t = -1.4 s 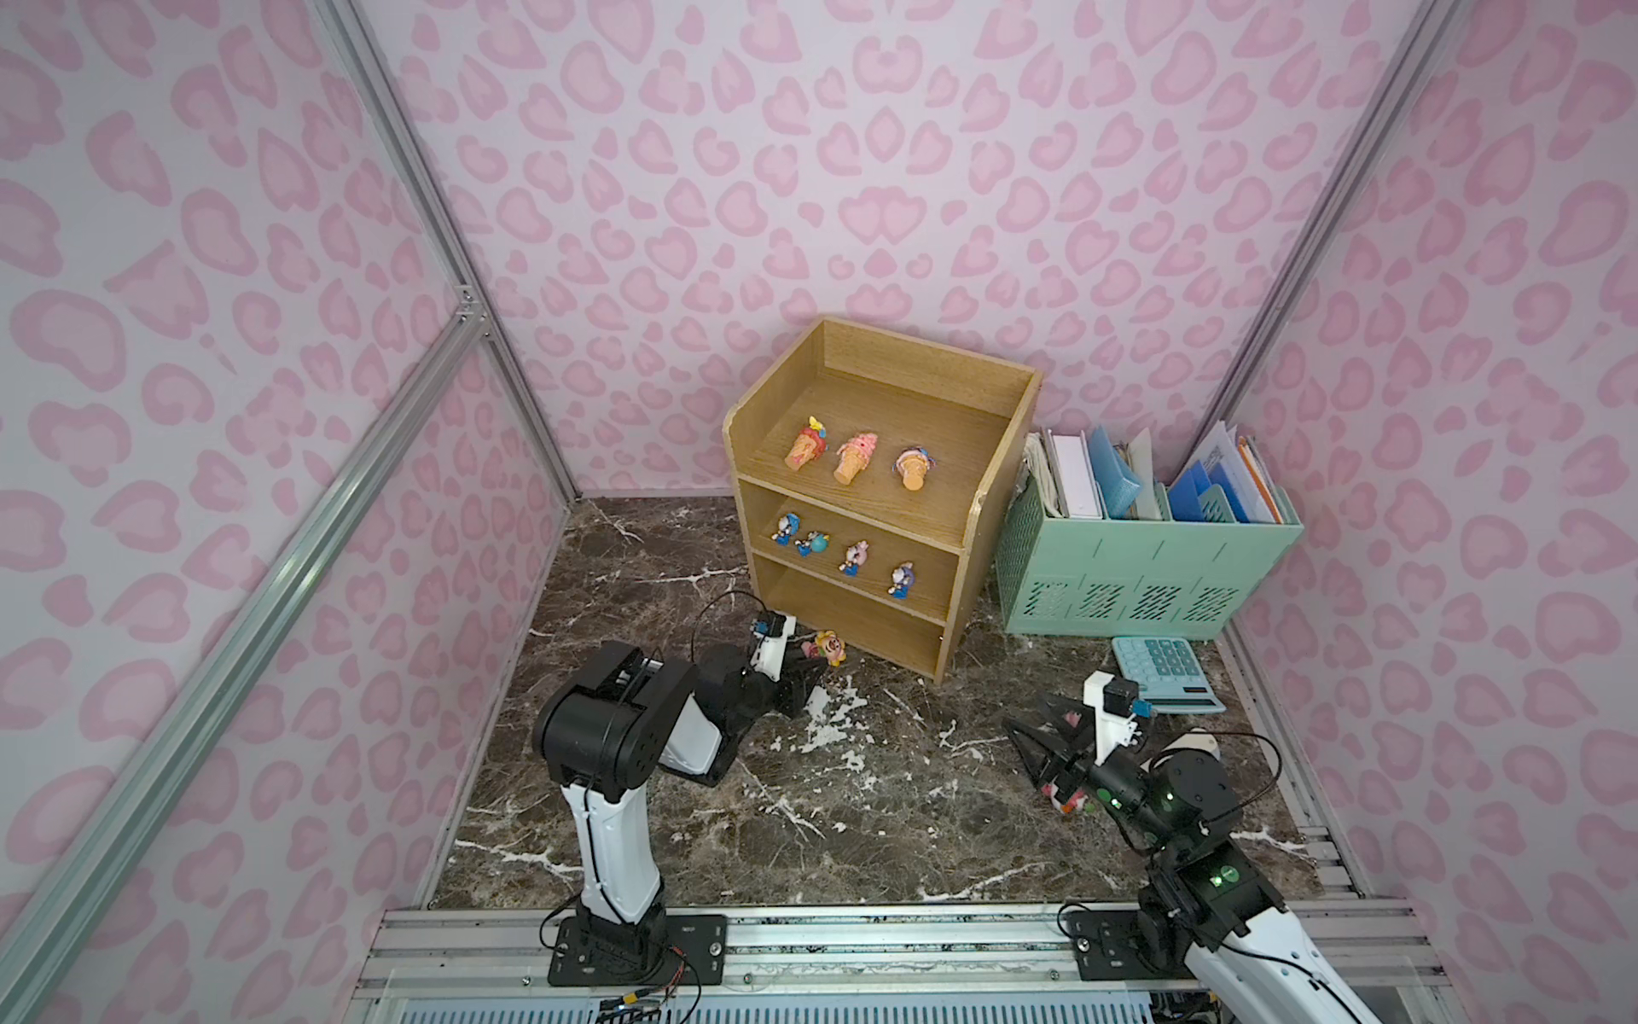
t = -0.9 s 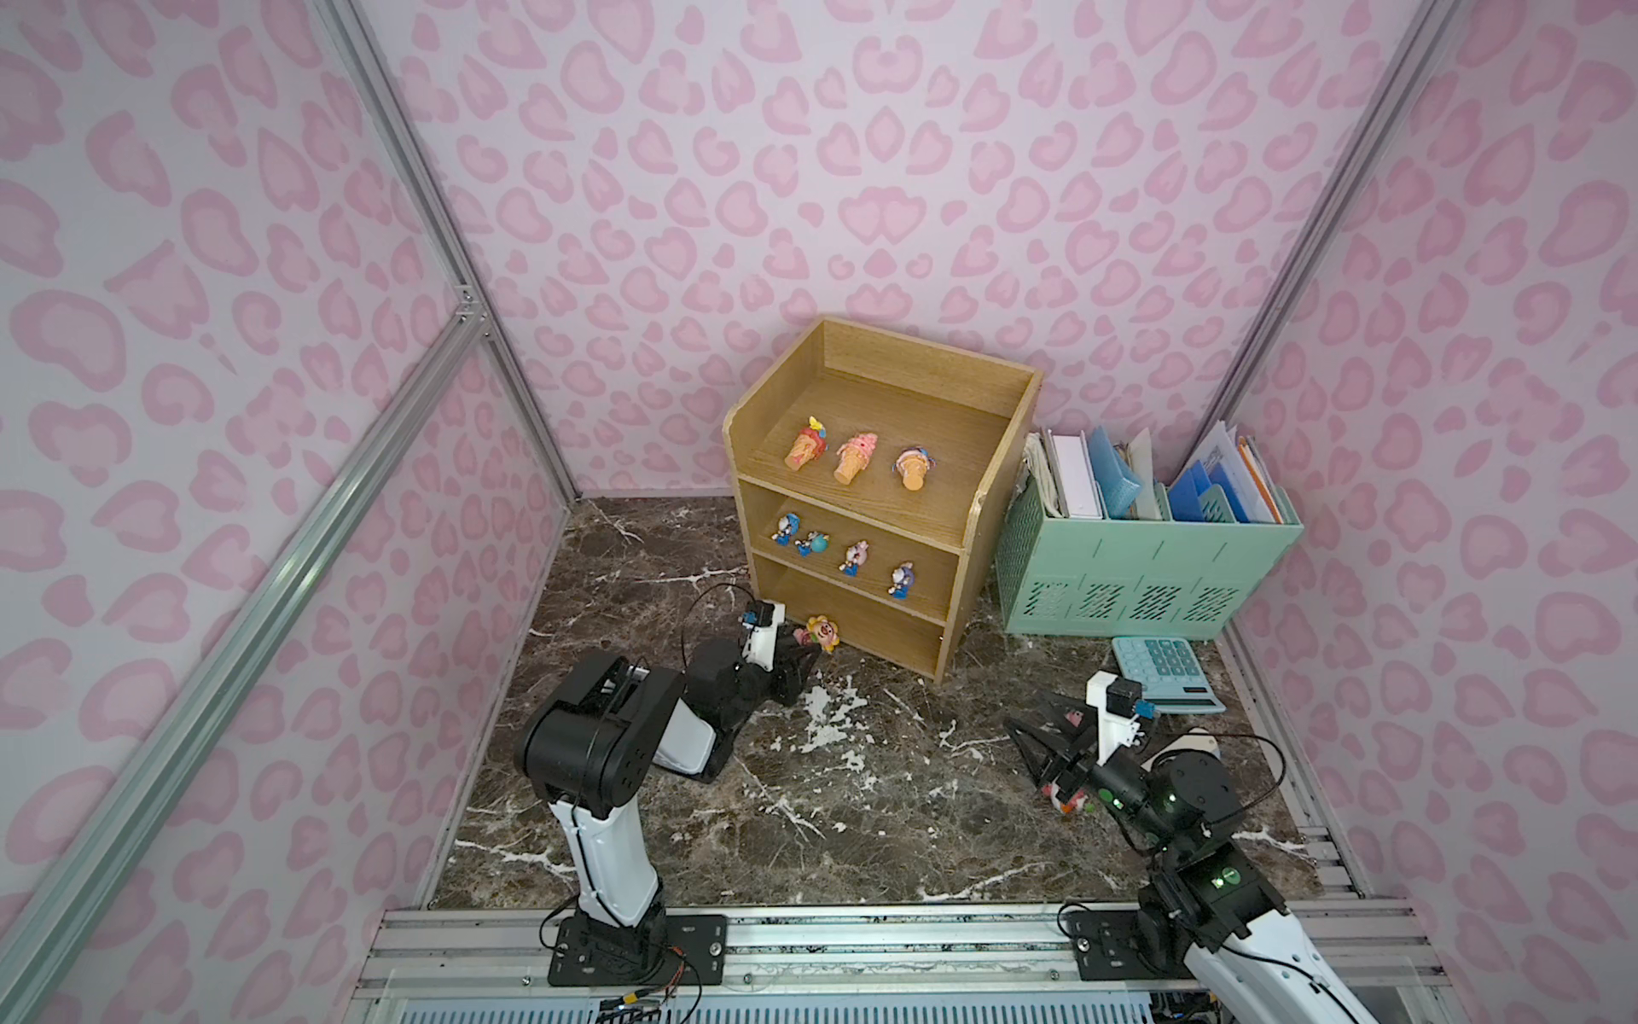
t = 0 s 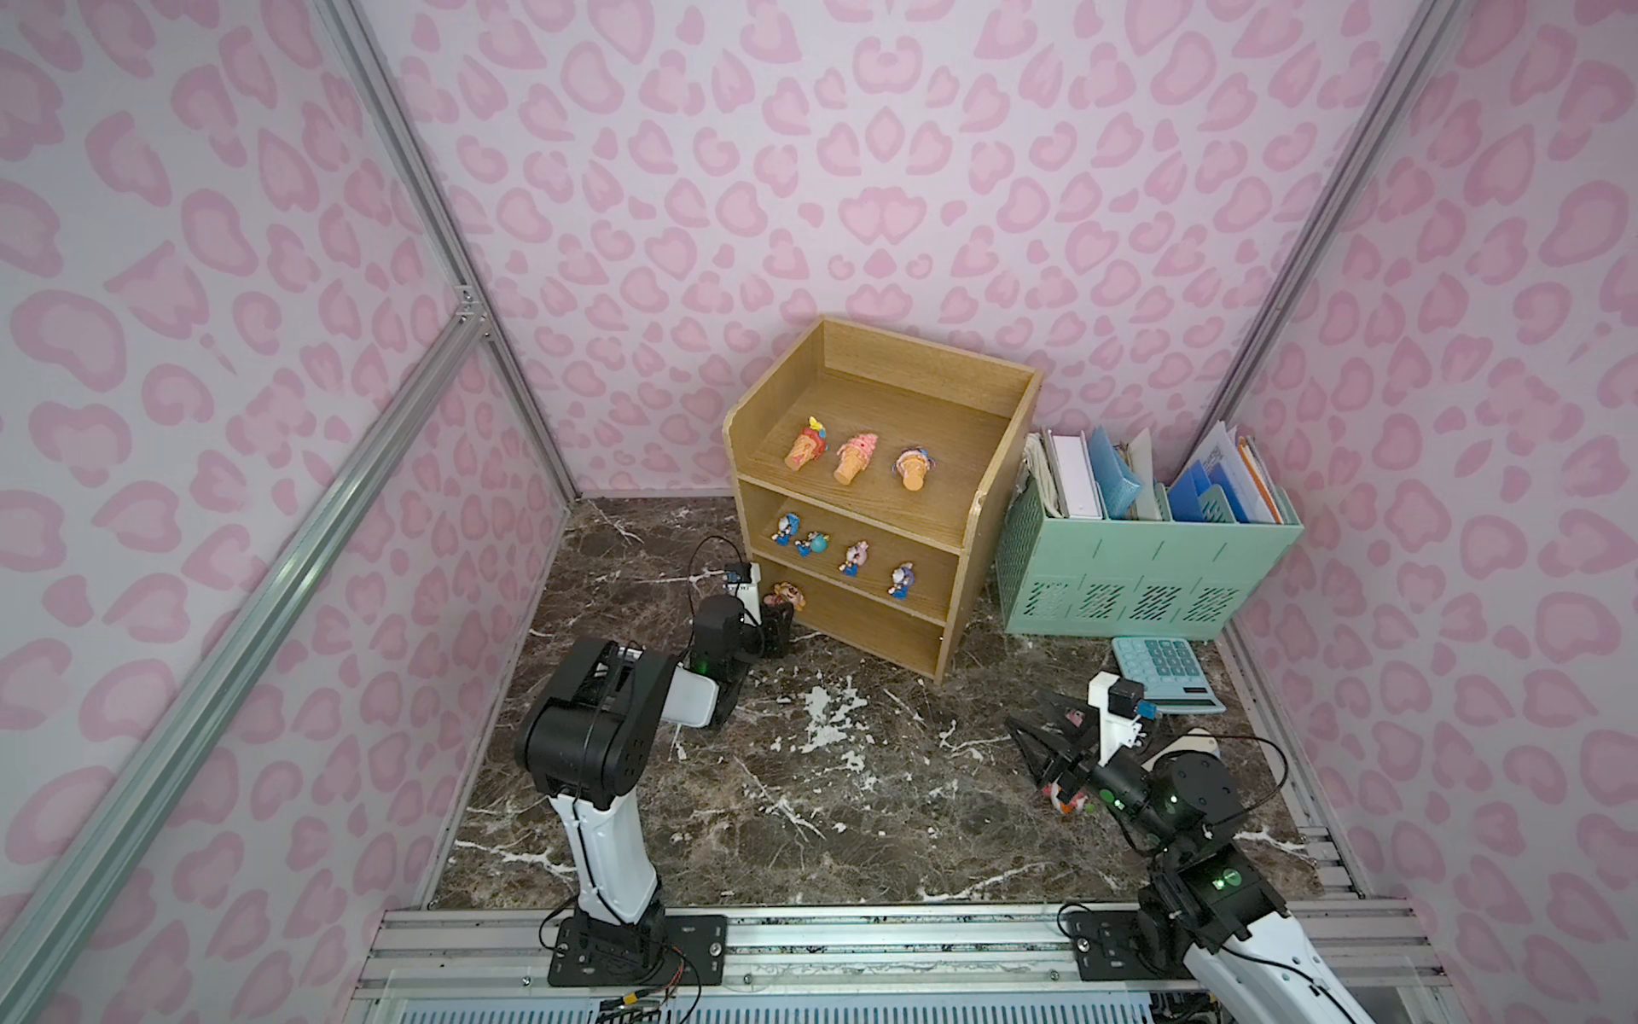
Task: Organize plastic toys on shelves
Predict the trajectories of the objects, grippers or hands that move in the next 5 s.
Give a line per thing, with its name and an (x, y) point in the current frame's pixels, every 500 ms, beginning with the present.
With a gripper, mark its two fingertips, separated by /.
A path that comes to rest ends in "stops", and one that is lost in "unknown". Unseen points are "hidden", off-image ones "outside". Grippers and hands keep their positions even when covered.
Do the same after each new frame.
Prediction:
pink bear toy with orange hat: (1062, 791) (1062, 791) (1062, 791) (1062, 791) (1062, 791) (1062, 791) (1062, 791) hidden (1049, 781) (1000, 784) (962, 786)
robot's left gripper: (772, 607)/(791, 607) (772, 605)/(796, 603) (762, 612)/(798, 608) (744, 619)/(781, 612) (753, 626)/(762, 621) (750, 656)/(797, 656) (743, 690)/(796, 689) (727, 703)/(782, 704) (724, 706)/(780, 707) (725, 705)/(780, 706) (736, 717)/(787, 718)
robot's right gripper: (1008, 720)/(1037, 694) (1008, 721)/(1037, 696) (1009, 721)/(1038, 696) (1009, 721)/(1038, 696) (1009, 722)/(1038, 696) (1028, 707)/(1056, 710) (1062, 715)/(1103, 741) (1046, 775)/(1094, 804) (1034, 782)/(1068, 798) (1023, 774)/(1055, 785) (897, 814)/(924, 792)

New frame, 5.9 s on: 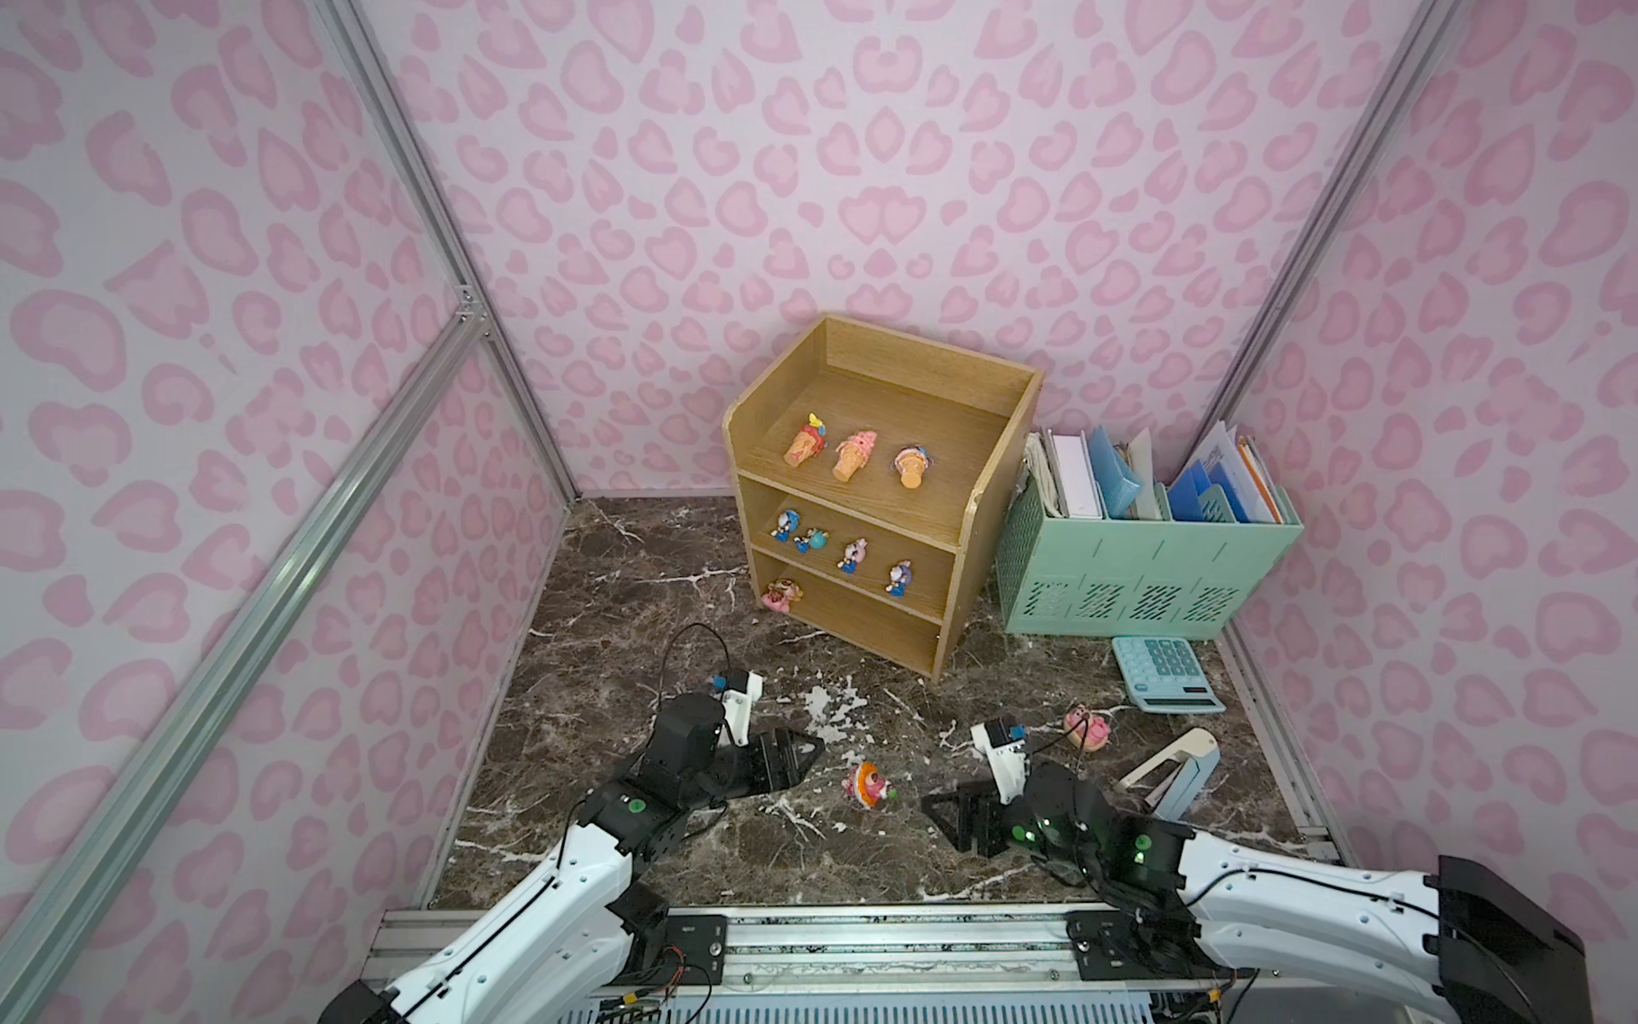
robot's left gripper: (786, 754)/(823, 746) (827, 756)/(856, 751) (846, 769)/(867, 766) (846, 773)/(866, 771) (847, 777)/(867, 775) (850, 775)/(869, 773) (833, 745)/(863, 748) (804, 740)/(849, 771) (837, 752)/(879, 812) (857, 775)/(882, 844) (854, 759)/(883, 822)
robot's right gripper: (922, 802)/(955, 790) (912, 764)/(928, 782) (874, 787)/(882, 801) (879, 777)/(885, 791) (876, 773)/(882, 786) (876, 767)/(881, 775) (875, 770)/(880, 774) (884, 763)/(889, 764) (908, 766)/(913, 766) (902, 769)/(906, 768) (887, 777)/(891, 774)

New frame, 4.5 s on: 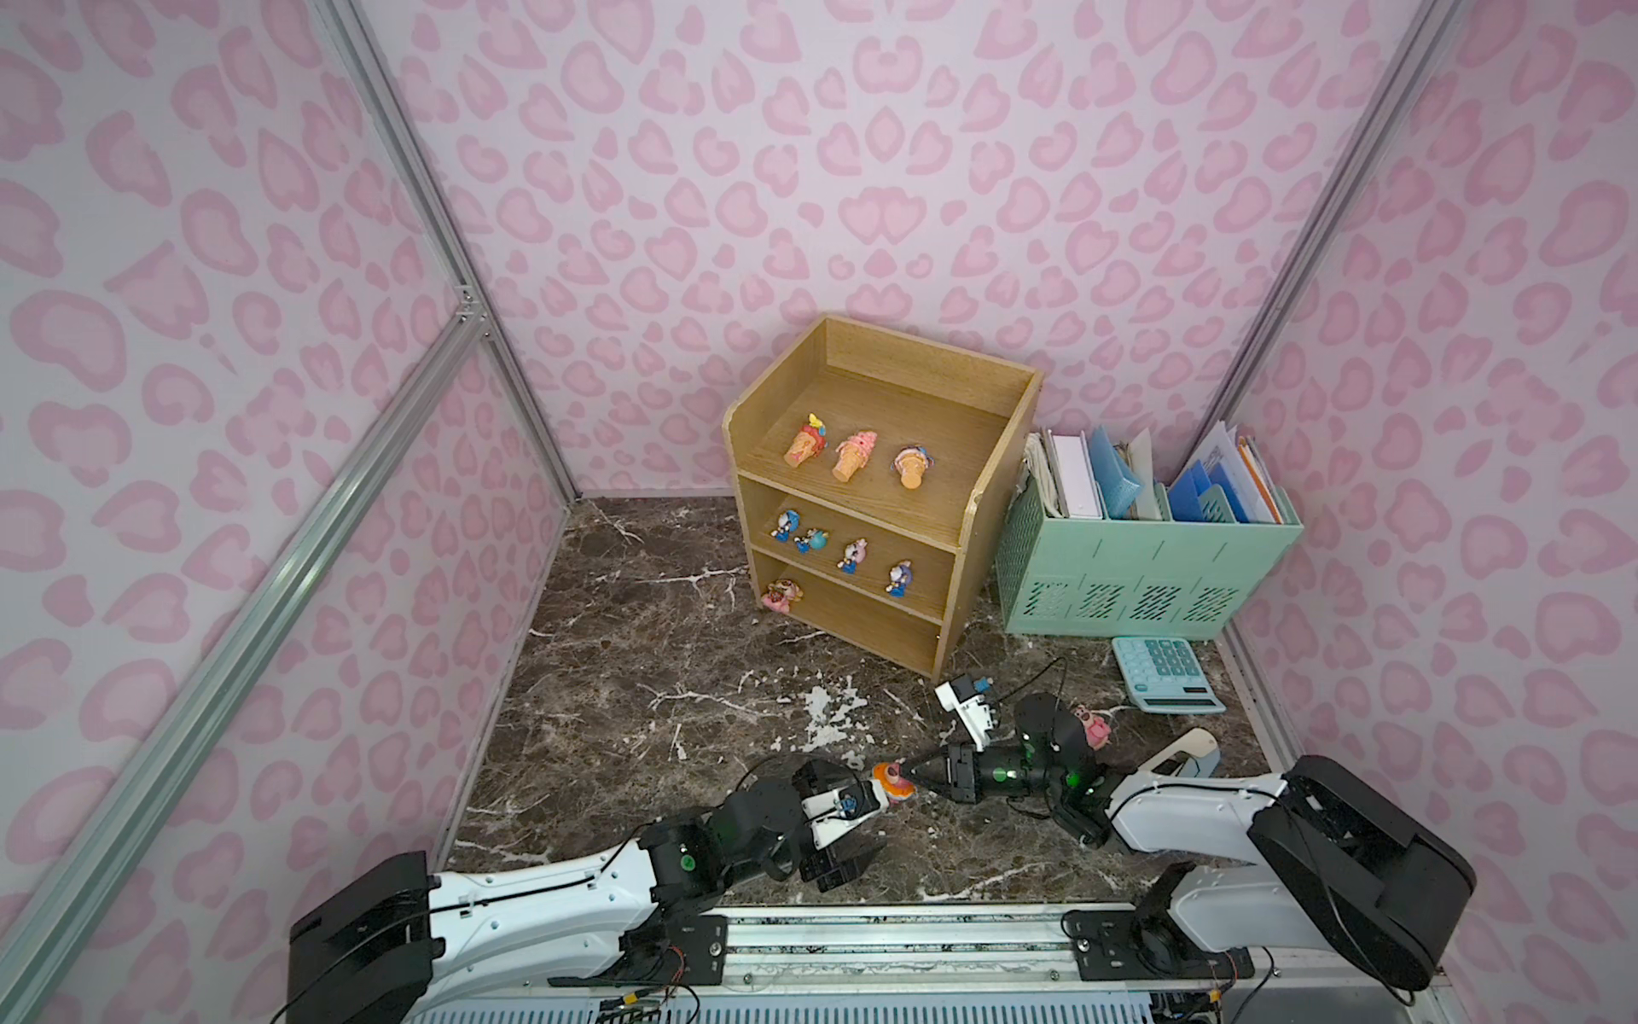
pink bear toy with orange hat: (891, 781) (881, 795) (876, 801) (875, 801) (875, 799) (875, 799) (888, 788) (915, 791) (929, 796) stops
robot's left gripper: (856, 773)/(882, 841) (855, 759)/(885, 822) (868, 767)/(889, 813) (868, 771)/(885, 812) (856, 769)/(876, 813) (856, 775)/(872, 808) (854, 775)/(866, 799) (827, 726)/(844, 746) (851, 749)/(876, 796) (874, 761)/(899, 819) (891, 757)/(905, 821)
robot's right gripper: (900, 770)/(905, 769) (886, 777)/(890, 774) (881, 781)/(885, 777) (879, 780)/(882, 777) (882, 776)/(885, 773) (880, 776)/(885, 773) (880, 773)/(891, 760) (941, 726)/(958, 715) (945, 730)/(964, 717) (947, 774)/(971, 760) (954, 791)/(976, 790)

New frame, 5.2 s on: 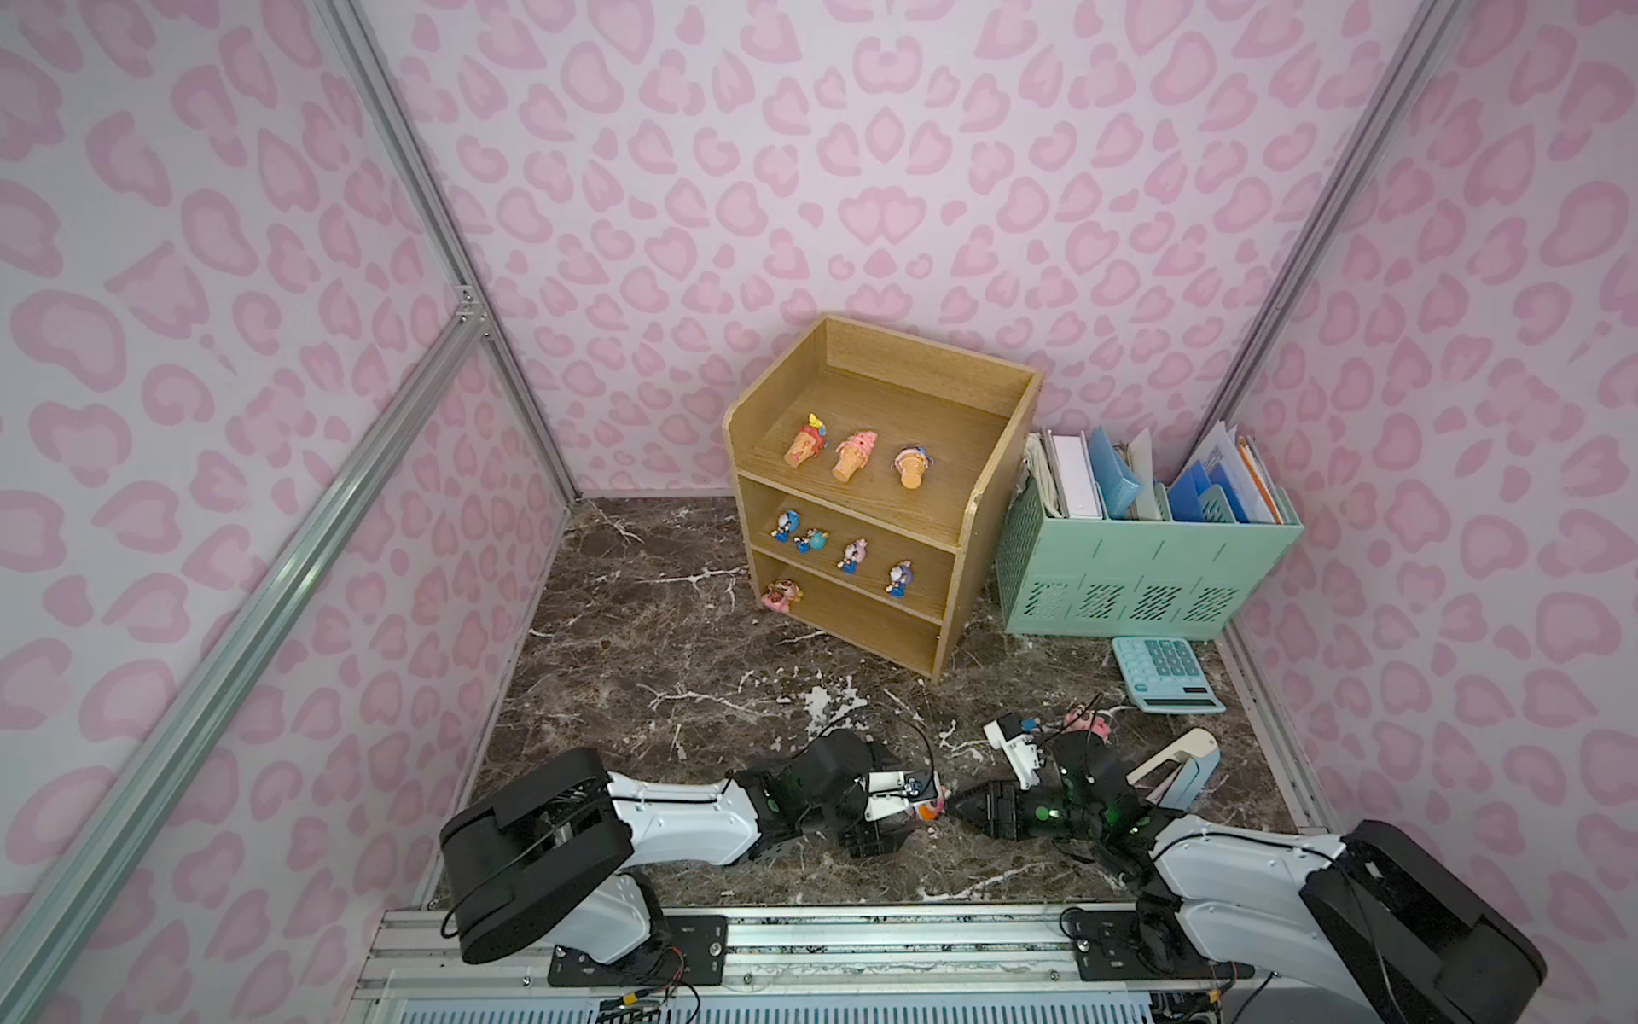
pink bear toy with orange hat: (924, 806) (924, 809) (924, 812) (893, 796) (829, 663) (827, 630) (820, 612) (826, 604) stops
robot's left gripper: (900, 764)/(911, 828) (919, 771)/(926, 829) (919, 790)/(924, 823) (882, 768)/(894, 801) (814, 660)/(840, 675) (812, 631)/(839, 641) (812, 617)/(838, 622) (818, 612)/(847, 615) (813, 608)/(853, 612) (783, 616)/(825, 621) (728, 668)/(782, 658)
robot's right gripper: (946, 806)/(960, 805) (937, 794)/(945, 793) (933, 789)/(940, 788) (937, 759)/(947, 755) (973, 725)/(984, 720) (988, 717)/(999, 712) (993, 719)/(1005, 714) (995, 721)/(1007, 715) (999, 721)/(1011, 716) (1002, 720)/(1014, 715) (1026, 687)/(1048, 692)

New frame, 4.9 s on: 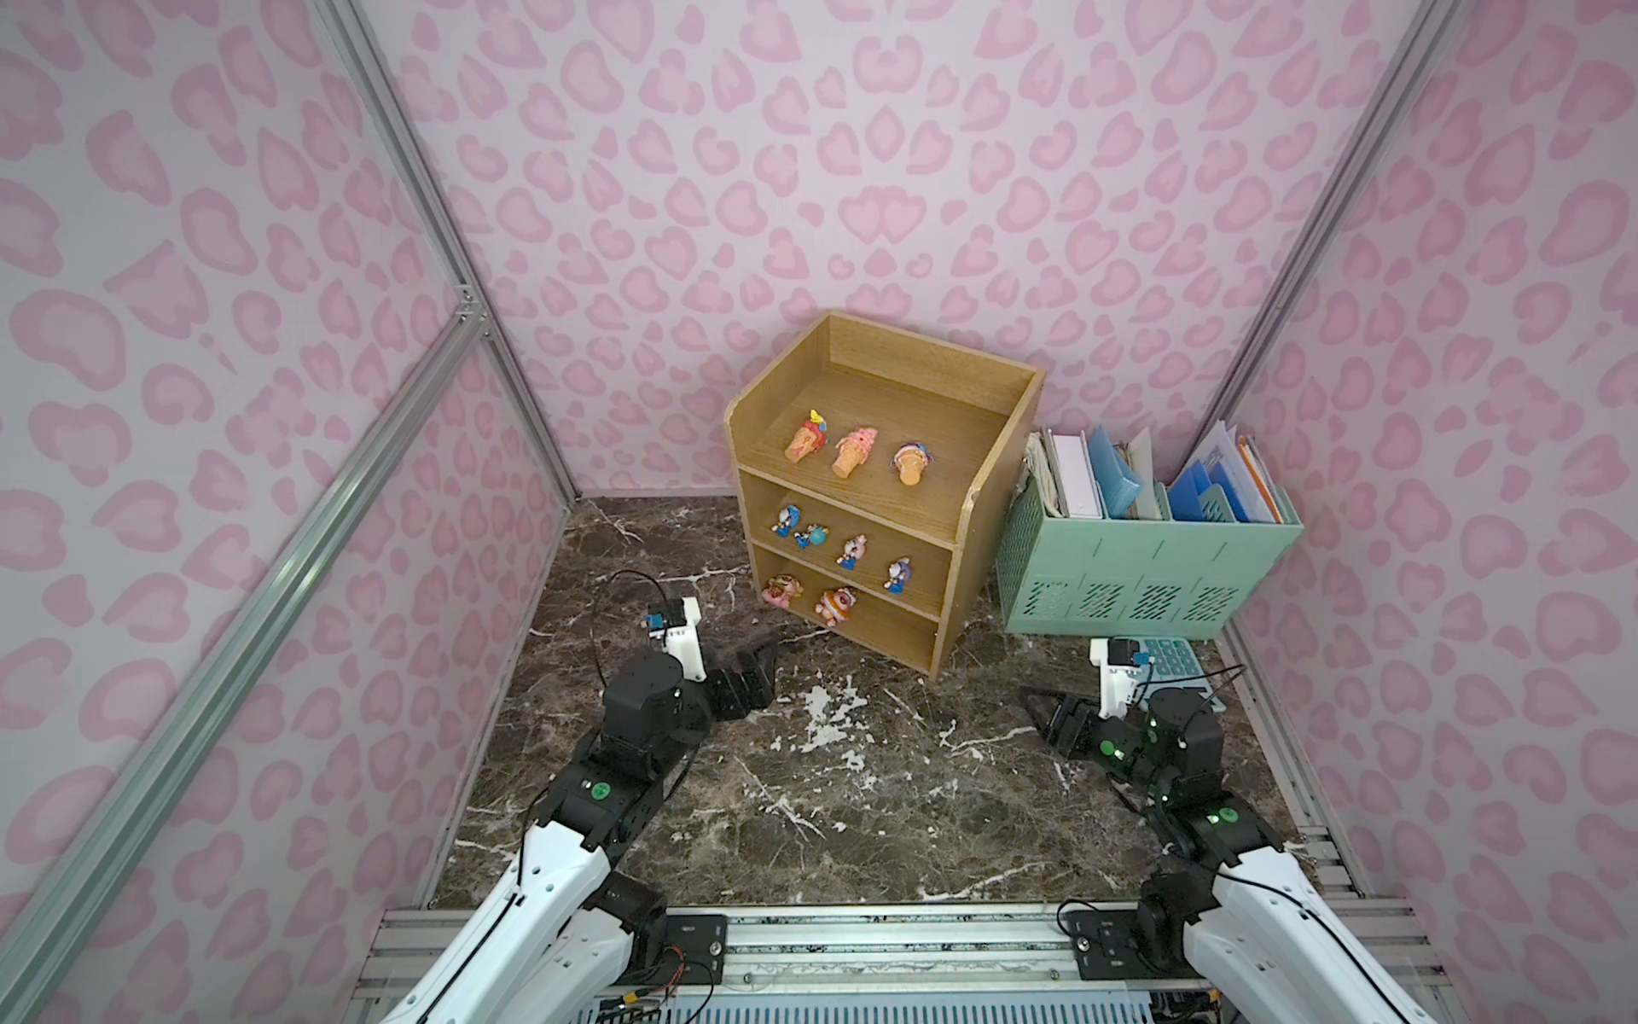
round pink toy: hidden (1085, 730) (1085, 730) (1028, 723) hidden hidden hidden (850, 773) hidden hidden hidden
robot's left gripper: (719, 654)/(777, 645) (756, 713)/(801, 699) (746, 716)/(792, 703) (742, 717)/(789, 704) (779, 717)/(822, 717) (764, 714)/(811, 715) (744, 724)/(793, 725) (774, 756)/(832, 773) (803, 771)/(869, 760) (828, 782)/(878, 773) (844, 754)/(880, 758)
robot's right gripper: (1020, 691)/(1040, 694) (1094, 700)/(1128, 732) (1075, 701)/(1120, 729) (995, 736)/(1037, 744) (1004, 706)/(1057, 712) (990, 729)/(1023, 728) (848, 763)/(885, 766) (938, 729)/(983, 732) (1003, 694)/(1043, 701) (1013, 695)/(1051, 702) (1019, 692)/(1057, 699)

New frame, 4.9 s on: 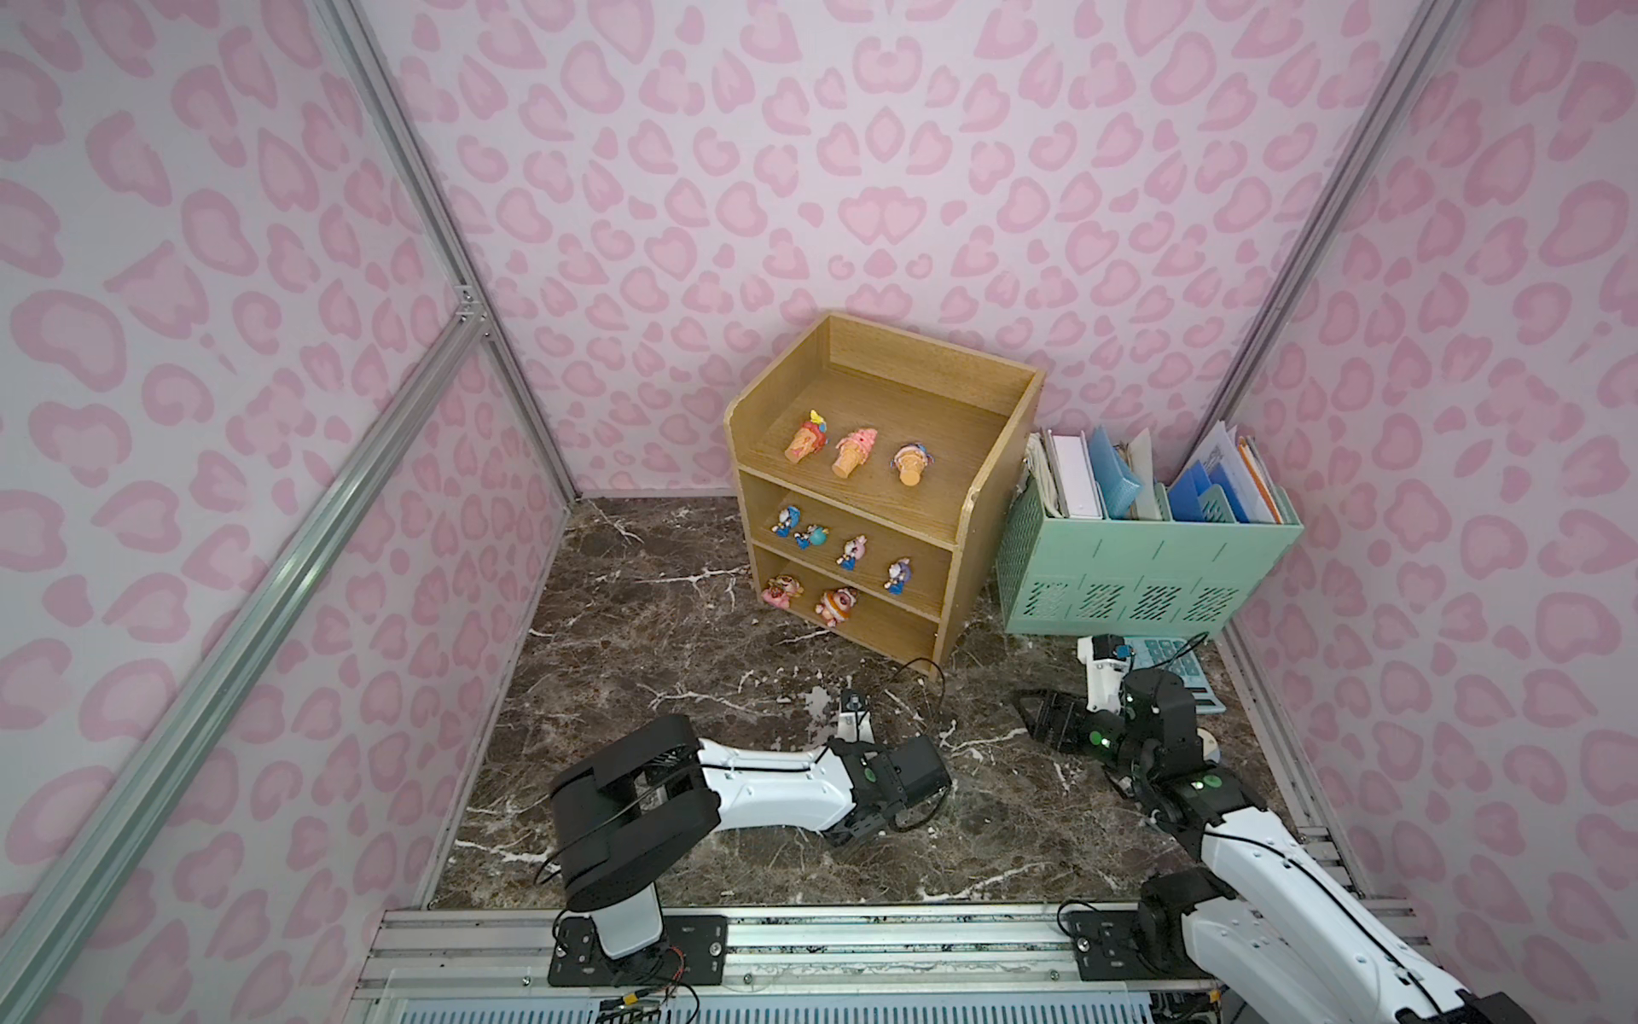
round pink toy: hidden (875, 684) (883, 673) (887, 664) (886, 666) (887, 670) (898, 658) (906, 645) stops
robot's left gripper: (836, 766)/(871, 765) (858, 712)/(888, 728) (873, 669)/(901, 686) (875, 658)/(904, 673) (867, 658)/(903, 676) (862, 694)/(892, 715) (881, 672)/(895, 679) (892, 653)/(906, 660) (866, 677)/(894, 690) (737, 644)/(803, 651) (593, 690)/(660, 672)
robot's right gripper: (1014, 695)/(1052, 702) (1029, 692)/(1067, 700) (1035, 689)/(1072, 697) (1036, 689)/(1073, 697) (1038, 688)/(1074, 696) (1037, 689)/(1074, 697) (1038, 688)/(1074, 696) (1038, 688)/(1075, 696) (1039, 687)/(1075, 694) (1087, 639)/(1148, 652) (1090, 637)/(1155, 642)

